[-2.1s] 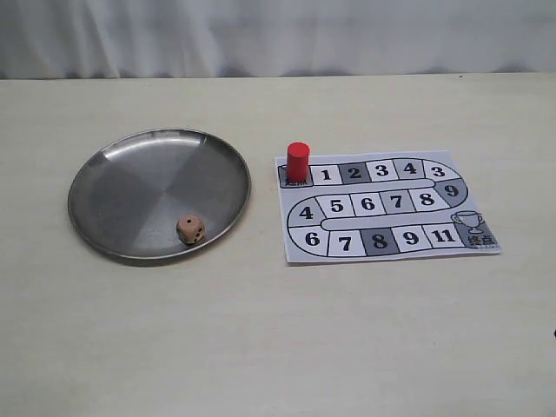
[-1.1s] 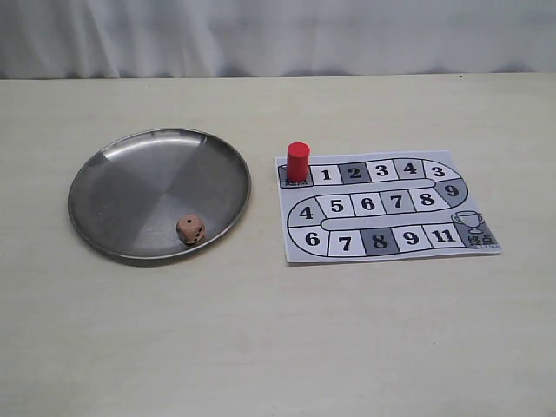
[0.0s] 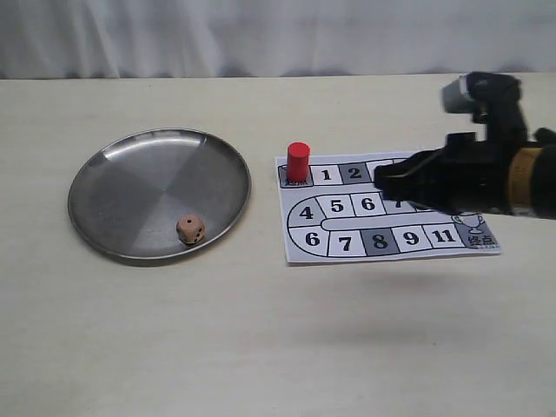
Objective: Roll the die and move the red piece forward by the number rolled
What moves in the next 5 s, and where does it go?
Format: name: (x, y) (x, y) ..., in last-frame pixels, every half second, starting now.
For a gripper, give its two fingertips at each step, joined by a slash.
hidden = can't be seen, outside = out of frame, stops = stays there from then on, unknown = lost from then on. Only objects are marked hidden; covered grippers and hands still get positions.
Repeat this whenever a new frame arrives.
wooden die: (190, 229) (190, 229) (190, 229) (204, 193) (238, 103) (322, 128) (365, 176) (366, 214) (370, 247) stops
robot's right gripper: (374, 175)/(376, 174) (172, 191)/(176, 188) (275, 133)/(278, 131) (151, 219)/(196, 190) (176, 225)/(196, 207) (340, 94)/(367, 84) (349, 184)/(371, 175) (340, 186)/(379, 172) (347, 186)/(375, 176) (389, 154)/(392, 153) (404, 277)/(407, 275)

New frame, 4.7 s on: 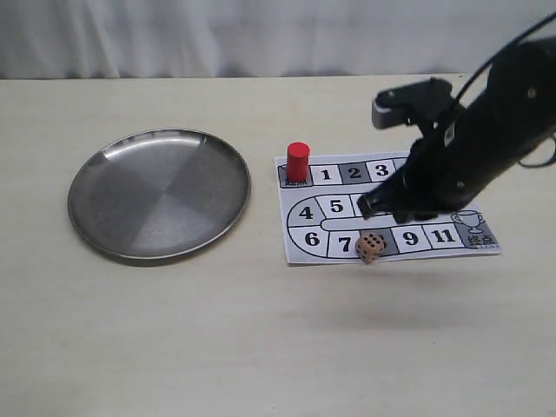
red cylindrical game piece: (298, 162) (298, 162) (298, 162) (298, 162) (298, 162) (298, 162) (298, 162) (307, 160) (319, 157) (331, 154) (340, 157)
robot's right gripper: (398, 211)/(402, 210) (402, 282)/(405, 280) (398, 281)/(401, 280) (399, 283)/(403, 282) (353, 166)/(366, 163) (272, 151)/(319, 132) (286, 169)/(308, 161) (294, 110)/(319, 101) (316, 169)/(338, 160) (319, 171)/(342, 163) (344, 84)/(371, 78)

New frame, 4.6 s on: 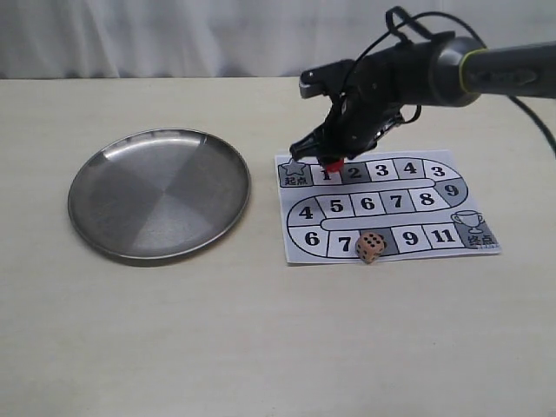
red cylindrical game piece: (334, 154) (342, 158) (350, 162) (369, 138) (390, 124) (388, 162) (420, 118) (416, 148) (416, 146) (454, 116) (449, 155)
robot's right gripper: (320, 157)/(343, 149) (345, 103)/(371, 97) (338, 170)/(362, 164) (346, 135)/(371, 128) (377, 138)/(402, 133) (373, 168)/(397, 164) (411, 81)/(439, 78) (396, 166)/(421, 163) (397, 162)/(422, 160) (443, 91)/(472, 89) (430, 170)/(456, 168)

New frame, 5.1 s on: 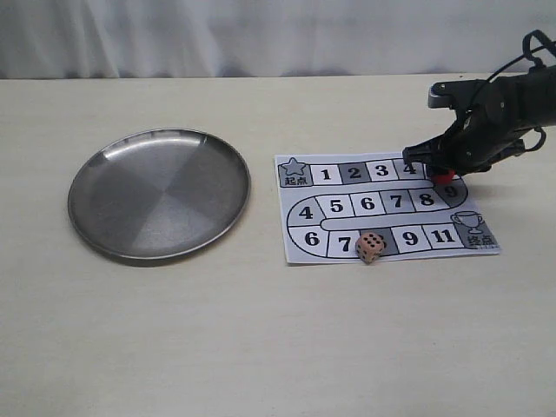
red cylindrical game piece: (446, 166) (460, 134) (461, 149) (455, 186) stops
robot's right gripper: (430, 170)/(456, 168) (434, 165)/(461, 164) (458, 113)/(488, 111) (438, 190)/(465, 188) (438, 190)/(465, 188) (434, 164)/(484, 161) outside outside outside stops

